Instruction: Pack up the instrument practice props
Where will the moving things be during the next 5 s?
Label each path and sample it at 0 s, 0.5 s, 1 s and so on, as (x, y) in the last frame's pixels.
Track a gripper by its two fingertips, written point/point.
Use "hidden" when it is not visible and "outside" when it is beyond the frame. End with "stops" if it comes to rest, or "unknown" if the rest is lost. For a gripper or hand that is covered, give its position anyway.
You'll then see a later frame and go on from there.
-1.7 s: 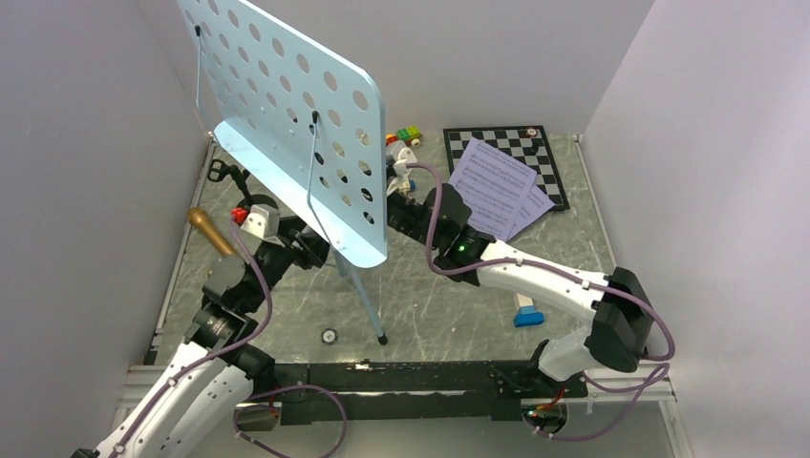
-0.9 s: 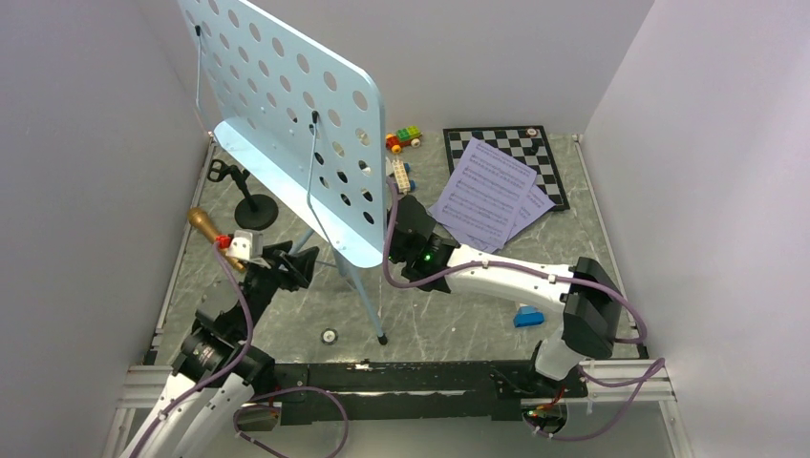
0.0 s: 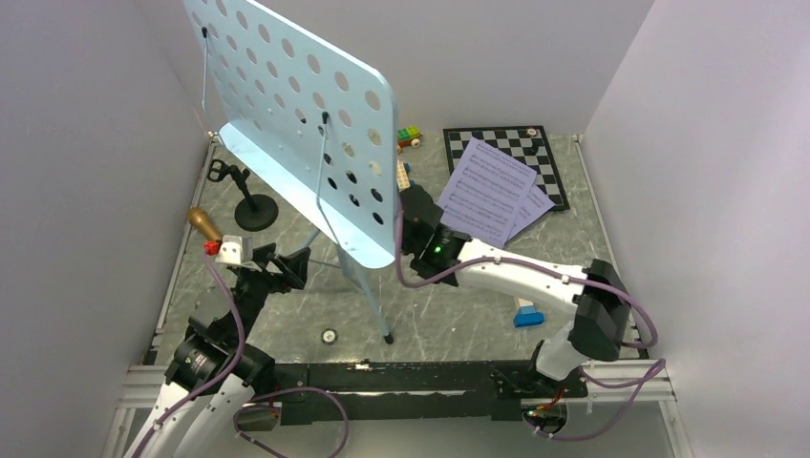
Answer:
light blue music stand: (308, 146) (355, 143) (393, 139) (400, 138) (382, 137) (369, 136) (362, 132) (355, 132) (347, 145) (339, 160) (349, 165)
small round poker chip: (329, 337) (329, 337) (329, 337) (329, 337) (329, 337) (329, 337) (329, 337) (329, 337) (376, 362) (443, 395) (458, 400)
robot's left gripper: (275, 244)/(308, 247) (300, 232)/(333, 247) (340, 242)/(363, 259) (359, 245)/(378, 263) (367, 236)/(386, 256) (358, 238)/(378, 257) (359, 237)/(381, 256) (370, 235)/(382, 244) (364, 235)/(371, 241) (361, 242)/(368, 248) (339, 241)/(365, 260)
robot's right gripper: (312, 183)/(318, 177) (345, 192)/(348, 185) (375, 195)/(377, 188) (380, 193)/(382, 186) (366, 198)/(368, 191) (357, 196)/(360, 189) (355, 196)/(358, 189) (347, 190)/(350, 184) (340, 211)/(343, 204) (336, 218)/(339, 211) (343, 226)/(346, 219)

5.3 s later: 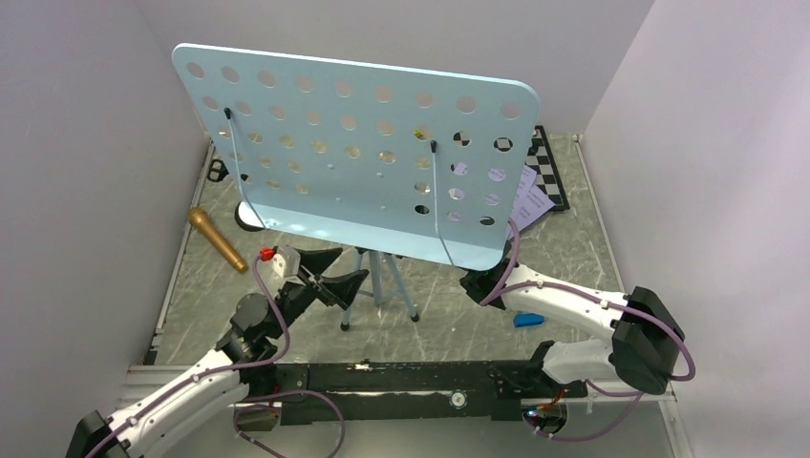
light blue music stand: (362, 167) (376, 157) (385, 135) (370, 128) (352, 127) (352, 119) (352, 112) (356, 118) (363, 137) (364, 141) (364, 150)
robot's left gripper: (341, 249)/(366, 268) (363, 247)/(386, 265) (382, 234)/(394, 244) (381, 241)/(385, 244) (369, 253)/(373, 257) (365, 259)/(369, 262) (361, 256)/(366, 260) (356, 257)/(361, 260) (356, 277)/(361, 278) (364, 266)/(369, 267) (370, 259)/(375, 259)
robot's right gripper: (352, 226)/(355, 218) (359, 219)/(362, 212) (364, 202)/(367, 196) (353, 202)/(356, 195) (345, 203)/(347, 198) (343, 202)/(344, 198) (337, 194)/(338, 190) (332, 187)/(334, 185) (341, 200)/(343, 201) (348, 192)/(351, 194) (354, 190)/(357, 192)

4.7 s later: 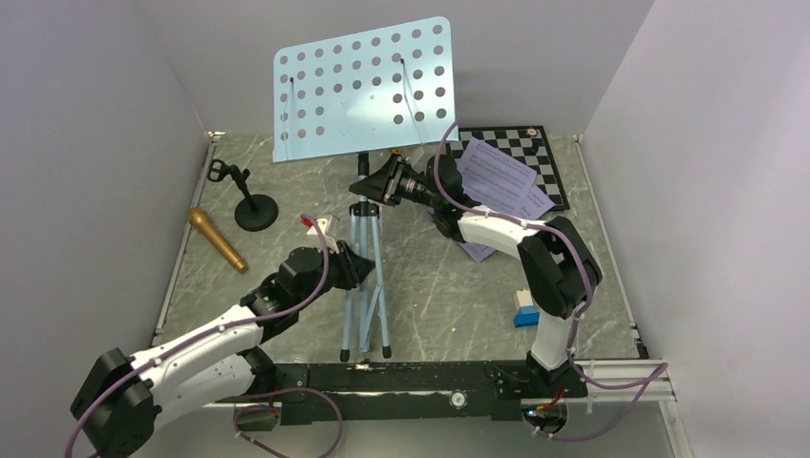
light blue music stand: (365, 142) (363, 158) (361, 179) (363, 194) (357, 198) (346, 197) stops
robot's left gripper: (367, 260)/(372, 260) (368, 257)/(373, 257) (364, 265)/(369, 264) (364, 272)/(369, 271) (358, 272)/(363, 271) (351, 271)/(355, 269) (341, 275)/(348, 273) (326, 277)/(353, 269) (321, 271)/(352, 266) (333, 276)/(352, 276) (328, 274)/(361, 274)
robot's right gripper: (349, 188)/(352, 190) (349, 192)/(353, 194) (348, 208)/(351, 210) (354, 219)/(358, 222) (359, 226)/(366, 238) (378, 230)/(386, 242) (391, 241)/(406, 246) (393, 265)/(413, 266) (386, 282)/(408, 277) (397, 287)/(419, 282) (400, 289)/(423, 283)

